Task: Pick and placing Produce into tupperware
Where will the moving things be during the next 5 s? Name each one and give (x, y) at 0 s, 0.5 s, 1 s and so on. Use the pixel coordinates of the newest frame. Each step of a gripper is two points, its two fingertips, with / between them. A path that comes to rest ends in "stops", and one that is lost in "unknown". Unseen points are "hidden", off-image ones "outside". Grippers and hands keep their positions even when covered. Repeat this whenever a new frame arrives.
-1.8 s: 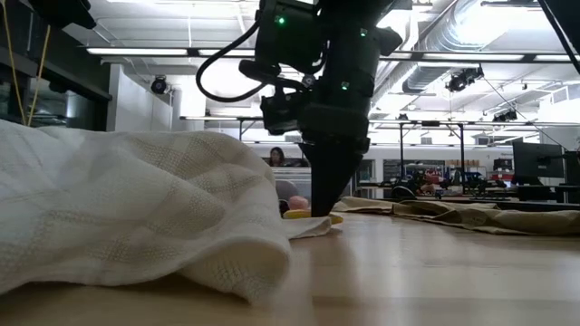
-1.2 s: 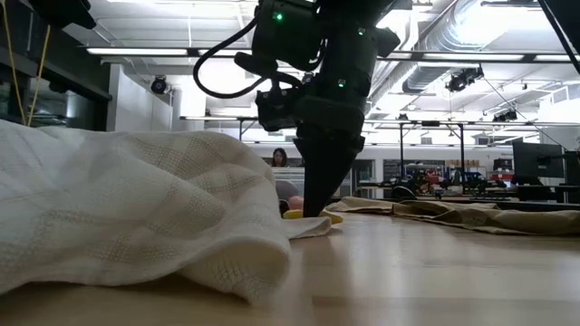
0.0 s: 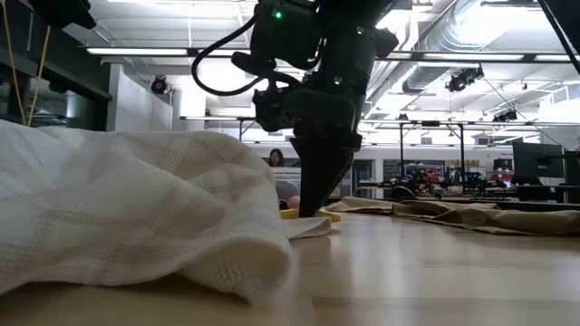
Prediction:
small slender yellow toy vegetable: (309, 216) (262, 156) (239, 82) (233, 19) (269, 17) (286, 46) (285, 80) (284, 110) (282, 128) (279, 147) (277, 162)
robot's left gripper: (93, 26)/(93, 25) (93, 26)/(93, 25) (93, 26)/(93, 25) (93, 26)/(93, 25) (93, 25)/(93, 25) (103, 22)/(102, 22) (124, 13)/(124, 13) stops
robot's right gripper: (305, 220)/(306, 220) (248, 155)/(250, 157) (239, 111)/(241, 113) (225, 8)/(227, 11) (269, 16)/(270, 18) (287, 43)/(289, 45) (291, 65)/(292, 67) (283, 113)/(284, 114) (280, 150)/(282, 151) (276, 162)/(277, 162) (276, 162)/(277, 162)

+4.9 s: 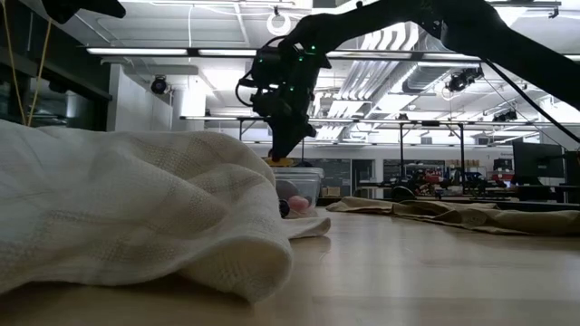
robot's left gripper: (125, 14)/(124, 14) (124, 14)/(124, 14) (112, 26)/(112, 26) (149, 46)/(149, 46) (184, 91)/(184, 91) (190, 66)/(190, 66) (178, 78)/(179, 78) (166, 89)/(194, 86) (158, 113)/(202, 116) (150, 150)/(190, 153) (146, 179)/(185, 182)
robot's right gripper: (276, 162)/(277, 162) (276, 161)/(278, 162) (282, 156)/(286, 158) (294, 96)/(297, 100) (335, 30)/(337, 35) (363, 58)/(364, 61) (375, 64)/(372, 70) (407, 41)/(400, 49) (414, 25)/(407, 34) stops

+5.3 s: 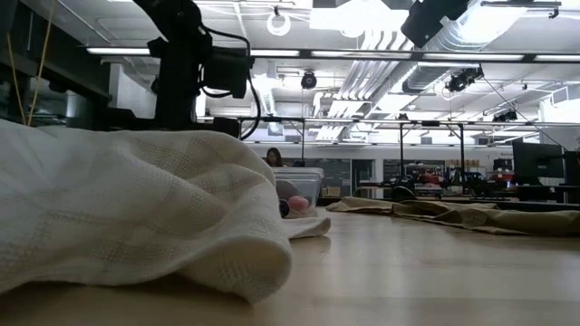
robot's left gripper: (150, 182)/(187, 184) (152, 182)/(189, 184) (148, 187)/(186, 188) (146, 194)/(184, 195) (141, 193)/(179, 195) (146, 194)/(184, 195) (146, 194)/(184, 194) (143, 204)/(182, 203) (143, 205)/(182, 204) (147, 207)/(175, 206) (150, 207)/(173, 206)

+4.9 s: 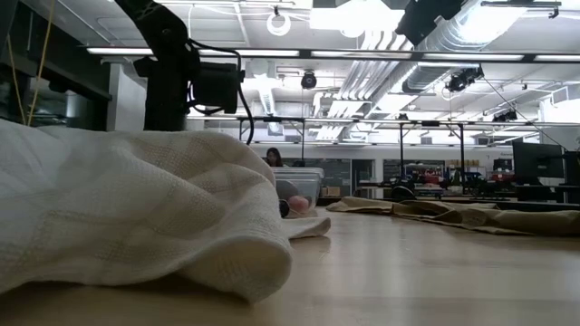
yellow toy bananas: hidden hidden hidden hidden hidden (260, 123) (284, 109) (279, 113) (261, 110) (256, 94) (265, 110)
robot's left gripper: (151, 207)/(172, 206) (153, 207)/(177, 206) (152, 206)/(177, 205) (177, 182)/(199, 178) (194, 158)/(216, 149) (255, 133)/(271, 118) (279, 118)/(291, 106) (275, 121)/(285, 111) (252, 126)/(259, 119) (253, 98)/(258, 91) (256, 119)/(262, 114)
robot's right gripper: (404, 24)/(397, 33) (408, 47)/(401, 55) (402, 47)/(396, 56) (401, 47)/(395, 55) (399, 45)/(393, 53) (398, 45)/(393, 53) (387, 36)/(382, 45) (371, 32)/(369, 41) (362, 31)/(363, 40) (360, 36)/(362, 44) (358, 34)/(360, 42)

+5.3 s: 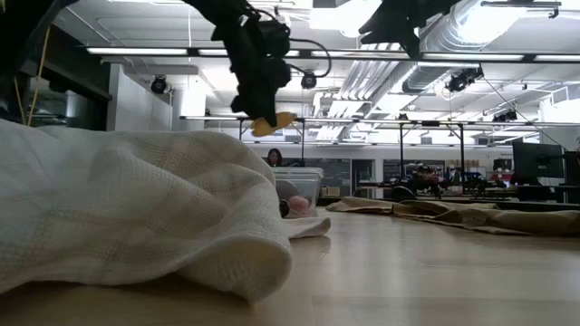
yellow toy bananas: (273, 124) (278, 150) (280, 159) (283, 160) (289, 176) (294, 192) stops
robot's left gripper: (266, 130)/(271, 125) (272, 155)/(278, 152) (271, 166)/(277, 162) (274, 165)/(280, 161) (274, 164)/(283, 155) (261, 119)/(264, 110) (250, 70)/(251, 62) (235, 60)/(238, 52) (235, 85)/(239, 76) (217, 124)/(221, 117) (217, 156)/(221, 151)
robot's right gripper: (358, 34)/(360, 42) (360, 37)/(362, 45) (361, 38)/(363, 46) (361, 38)/(363, 46) (362, 39)/(364, 47) (366, 45)/(368, 53) (366, 47)/(368, 55) (363, 44)/(366, 52) (364, 49)/(368, 56) (369, 56)/(373, 63) (373, 59)/(377, 66)

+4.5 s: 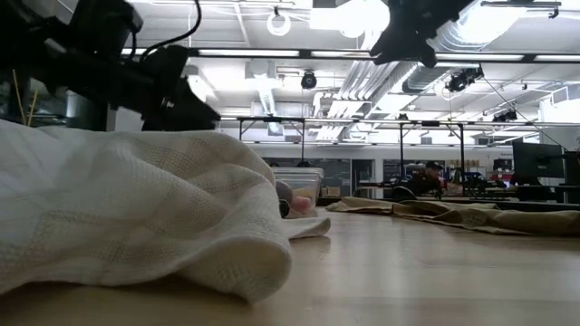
robot's left gripper: (217, 124)/(221, 117) (217, 156)/(221, 151) (221, 175)/(224, 172) (232, 183)/(234, 182) (239, 197)/(241, 197) (244, 195)/(246, 195) (247, 190)/(248, 190) (249, 205)/(249, 206) (257, 205)/(256, 205) (259, 209)/(259, 210) (268, 213)/(270, 215)
robot's right gripper: (369, 56)/(373, 63) (373, 59)/(377, 66) (380, 66)/(383, 72) (381, 68)/(384, 74) (382, 68)/(385, 74) (383, 69)/(386, 75) (384, 71)/(387, 76) (386, 71)/(388, 77) (385, 70)/(388, 75) (388, 72)/(390, 78) (389, 73)/(391, 78)

